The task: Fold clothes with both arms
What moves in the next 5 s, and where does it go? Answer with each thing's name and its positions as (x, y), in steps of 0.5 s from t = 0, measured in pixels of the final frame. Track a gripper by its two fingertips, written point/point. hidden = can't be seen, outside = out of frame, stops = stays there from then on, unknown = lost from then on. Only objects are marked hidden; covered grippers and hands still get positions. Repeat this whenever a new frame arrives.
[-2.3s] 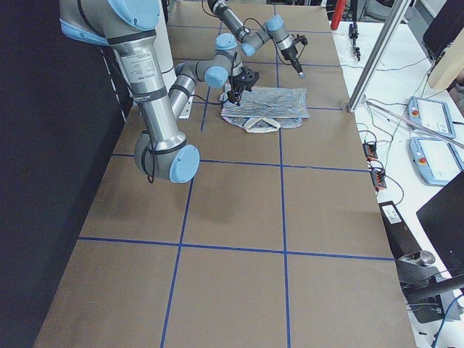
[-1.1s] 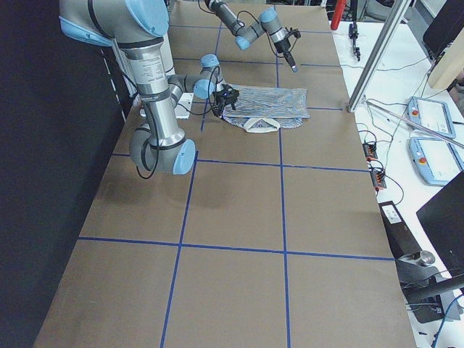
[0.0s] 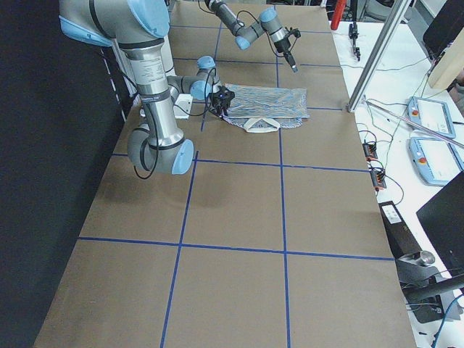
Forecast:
robot's left gripper: (295, 70)/(296, 72) (293, 70)/(295, 72) (257, 73)/(259, 74) (233, 80)/(235, 82) (228, 83)/(230, 85) (226, 85)/(227, 87) (226, 86)/(226, 86) (223, 74)/(223, 74) (230, 65)/(231, 65) (263, 71)/(264, 71) (284, 80)/(284, 80)
robot's right gripper: (226, 117)/(223, 119) (225, 115)/(225, 115) (225, 111)/(225, 111) (225, 110)/(224, 111) (225, 110)/(224, 111) (225, 110)/(225, 110) (225, 110)/(224, 111) (216, 106)/(215, 106) (232, 98)/(232, 98) (268, 103)/(268, 104) (290, 113)/(290, 113)

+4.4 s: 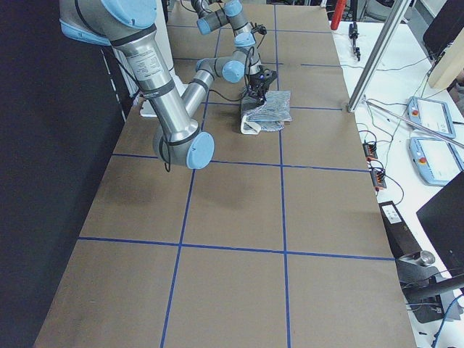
striped shirt with white collar: (265, 110) (270, 110) (274, 111) stops
robot's left gripper: (259, 69)/(259, 69) (280, 79)/(280, 79) (300, 76)/(301, 79) (296, 66)/(298, 72) (297, 40)/(296, 46) (300, 3)/(295, 9) outside outside outside stops
robot's right gripper: (263, 102)/(262, 102) (286, 111)/(286, 112) (304, 113)/(301, 118) (315, 107)/(308, 119) (321, 132)/(317, 148) (325, 185)/(328, 207) (299, 227)/(304, 255) (285, 228)/(289, 256) (280, 229)/(283, 256) (276, 228)/(280, 255) (273, 229)/(276, 256)

